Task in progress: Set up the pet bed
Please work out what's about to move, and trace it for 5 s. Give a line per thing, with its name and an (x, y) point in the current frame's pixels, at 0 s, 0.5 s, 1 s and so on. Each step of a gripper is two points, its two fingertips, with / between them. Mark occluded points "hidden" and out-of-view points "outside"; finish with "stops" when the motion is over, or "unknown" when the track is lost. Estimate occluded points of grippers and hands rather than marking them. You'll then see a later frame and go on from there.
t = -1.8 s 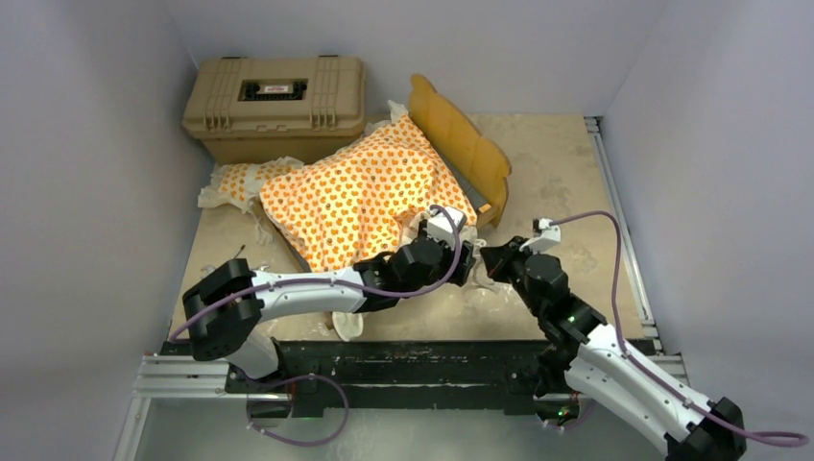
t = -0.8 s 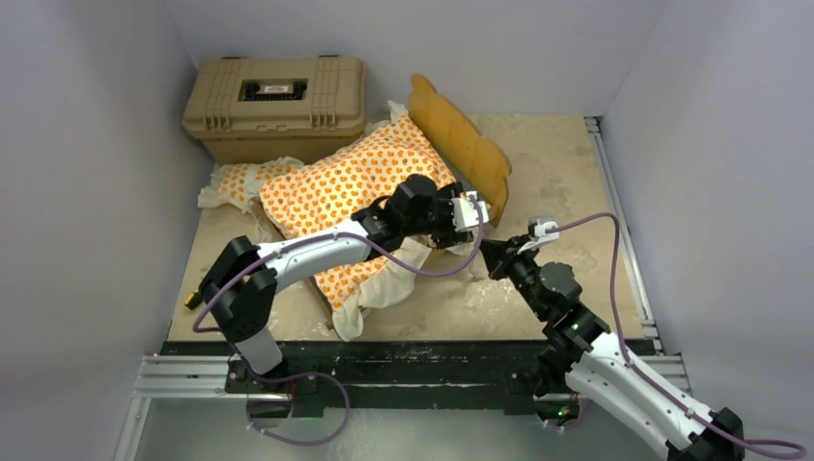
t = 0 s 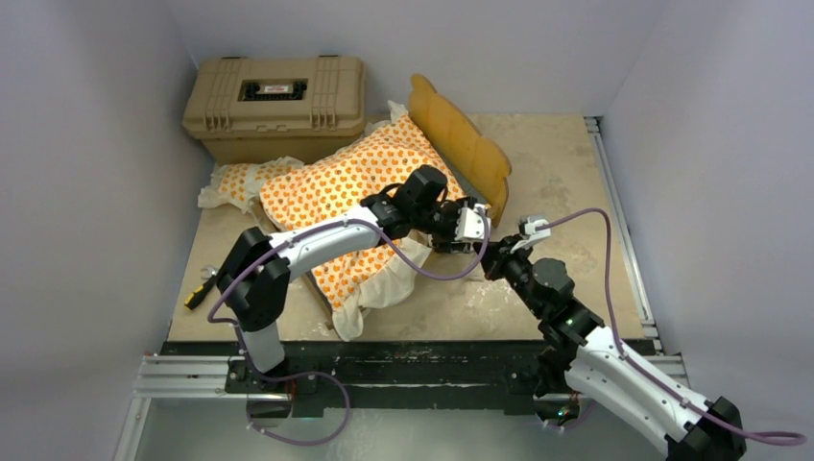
robot's left gripper: (473, 224)/(470, 249) (471, 240)/(470, 241) (464, 233)/(464, 235) (457, 236)/(457, 237) (455, 236)/(455, 237) (460, 233)/(460, 235) (459, 229)/(459, 230) (460, 224)/(460, 226) (453, 233)/(453, 235) (450, 234)/(450, 235) (464, 217)/(464, 219)
robot's right gripper: (475, 242)/(475, 242) (474, 243)/(474, 243) (467, 246)/(486, 248) (466, 268)/(485, 273) (454, 251)/(471, 256) (470, 271)/(487, 276) (481, 272)/(499, 284) (472, 269)/(486, 281) (463, 268)/(477, 279) (466, 270)/(466, 270) (513, 262)/(513, 262)

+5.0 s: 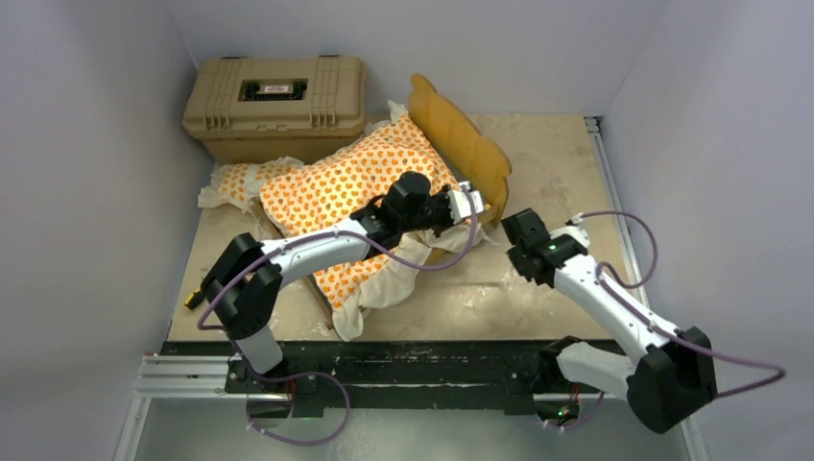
large orange-patterned ruffled cushion: (366, 210) (369, 210) (378, 209) (378, 209) (378, 209) (378, 209) (378, 209) (380, 208) (387, 207) stops
robot's left gripper: (469, 213)/(469, 214) (511, 178)/(512, 179) (503, 165)/(504, 166) (478, 158)/(479, 159) (481, 155)/(484, 160) (481, 140)/(506, 177) (356, 220)/(393, 241) (318, 257)/(358, 264) (313, 265)/(352, 266) (307, 266)/(346, 267) (364, 207)/(404, 220)
robot's right gripper: (521, 259)/(521, 259) (573, 229)/(573, 229) (592, 221)/(592, 221) (589, 255)/(589, 255) (587, 259)/(588, 261) (544, 212)/(561, 224) (483, 198)/(498, 201) (478, 200)/(486, 201) (505, 175)/(505, 175) (501, 175)/(518, 179) (544, 194)/(562, 206)

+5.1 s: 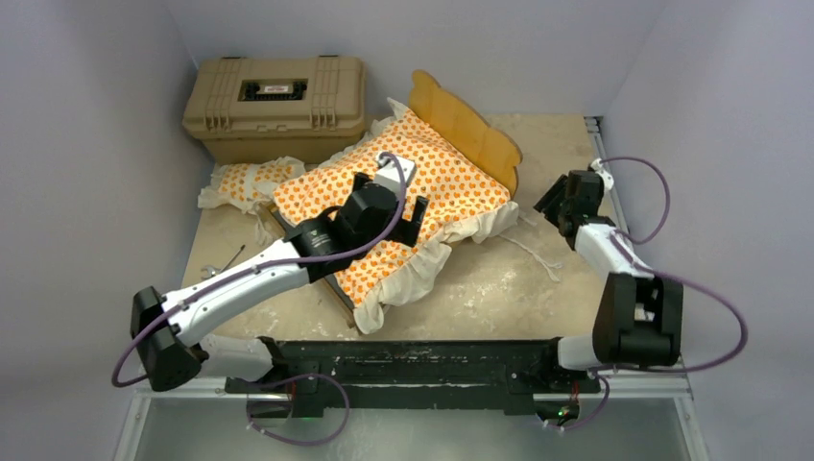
robot's left gripper: (380, 202)/(418, 218) (411, 197)/(445, 220) (412, 205)/(444, 229) (411, 210)/(443, 234) (417, 211)/(447, 237) (476, 233)/(491, 267) (517, 242)/(525, 272) (527, 231)/(533, 260) (534, 248)/(535, 261) (532, 265)/(532, 266) (522, 284)/(523, 286)
robot's right gripper: (540, 203)/(557, 216) (528, 203)/(544, 215) (517, 206)/(534, 216) (519, 213)/(536, 223) (531, 225)/(531, 225) (555, 190)/(555, 190) (544, 198)/(544, 198) (542, 197)/(542, 197) (543, 197)/(543, 197) (551, 175)/(551, 175) (570, 154)/(570, 154)

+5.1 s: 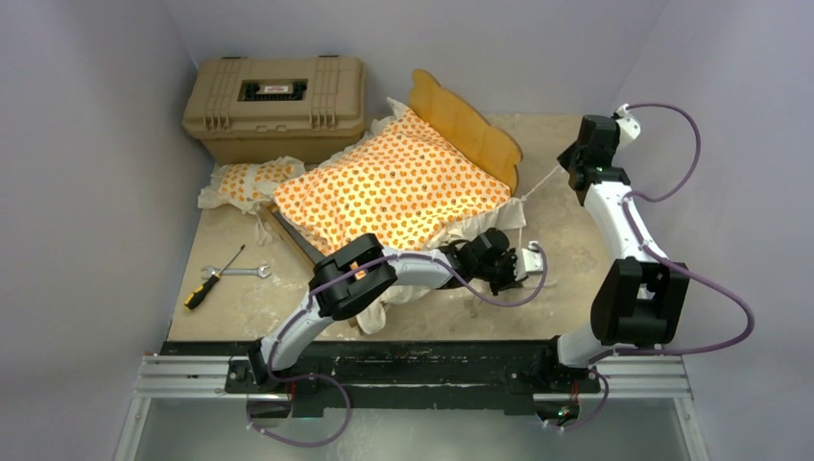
wooden pet bed frame: (392, 199) (399, 199) (399, 199) (399, 199) (399, 199) (399, 199) (399, 199) (399, 199) (404, 196) (431, 180) (431, 180)
large orange-patterned ruffled cushion: (392, 209) (399, 208) (399, 208) (399, 208) (399, 208) (399, 208) (399, 208) (400, 207) (405, 202) (434, 182) (434, 182)
robot's left gripper: (522, 288)/(522, 289) (495, 304)/(495, 306) (461, 285)/(462, 286) (459, 283)/(460, 284) (459, 285)/(460, 286) (485, 259)/(501, 285) (381, 204)/(422, 220) (294, 251)/(334, 243) (322, 261)/(356, 255) (349, 231)/(382, 229) (341, 213)/(377, 221)
robot's right gripper: (573, 156)/(573, 156) (570, 166)/(570, 166) (576, 158)/(576, 158) (568, 150)/(568, 150) (561, 144)/(561, 144) (566, 121)/(580, 134) (458, 156)/(486, 160) (393, 226)/(423, 217) (395, 240)/(425, 228) (398, 280)/(427, 263) (410, 301)/(432, 290)

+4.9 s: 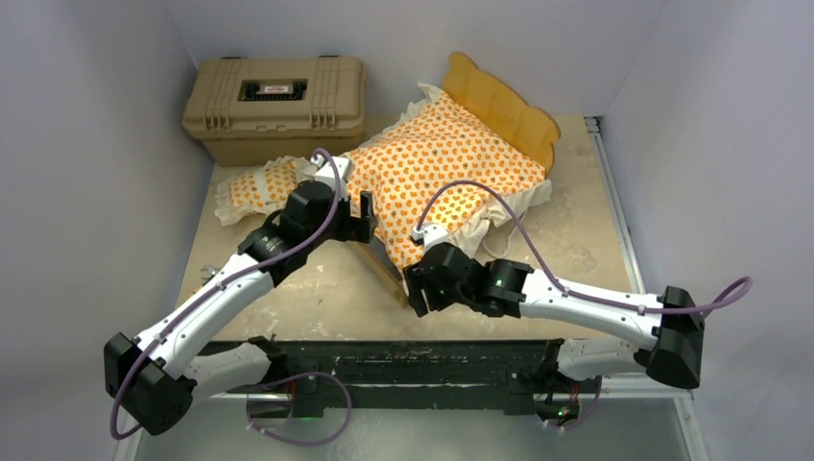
robot's left gripper: (340, 213)/(377, 221) (346, 217)/(381, 231) (356, 223)/(389, 240) (379, 240)/(408, 261) (404, 273)/(430, 285) (422, 269)/(424, 269) (419, 232)/(421, 233) (374, 219)/(396, 230) (375, 251)/(404, 268) (397, 255)/(398, 256) (415, 217)/(416, 218)
robot's right gripper: (410, 300)/(433, 288) (414, 302)/(435, 292) (422, 261)/(422, 261) (428, 232)/(428, 232) (429, 223)/(429, 223) (429, 223)/(429, 223) (430, 223)/(430, 223) (432, 221)/(432, 221) (434, 222)/(436, 222) (429, 220)/(444, 218) (438, 212)/(466, 206)

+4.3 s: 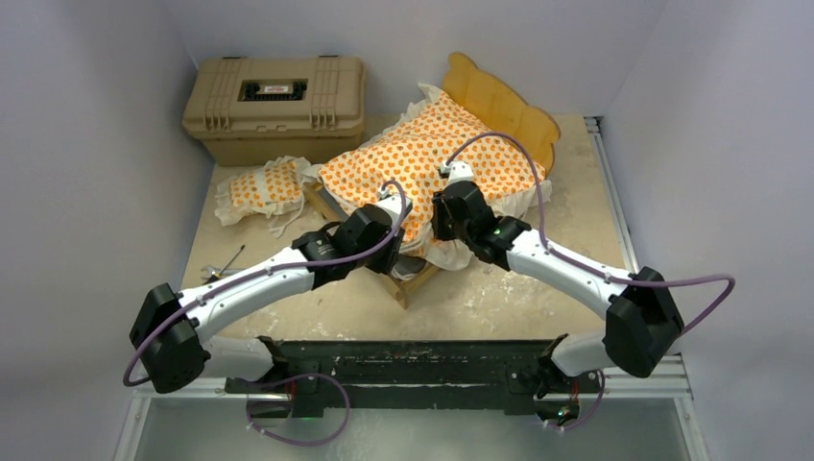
robot's left gripper: (390, 255)/(398, 259) (412, 223)/(413, 224) (418, 205)/(420, 206) (431, 210)/(432, 210) (415, 206)/(427, 210) (368, 203)/(392, 212) (381, 244)/(403, 251) (391, 243)/(399, 245) (398, 230)/(399, 230) (401, 239)/(402, 239) (402, 241)/(404, 242)
robot's right gripper: (433, 221)/(438, 220) (431, 211)/(457, 207) (435, 228)/(458, 216) (414, 242)/(429, 228) (419, 228)/(419, 228) (412, 191)/(412, 191) (417, 199)/(417, 199) (419, 204)/(419, 204) (429, 196)/(429, 195) (441, 195)/(442, 195) (444, 214)/(470, 206)

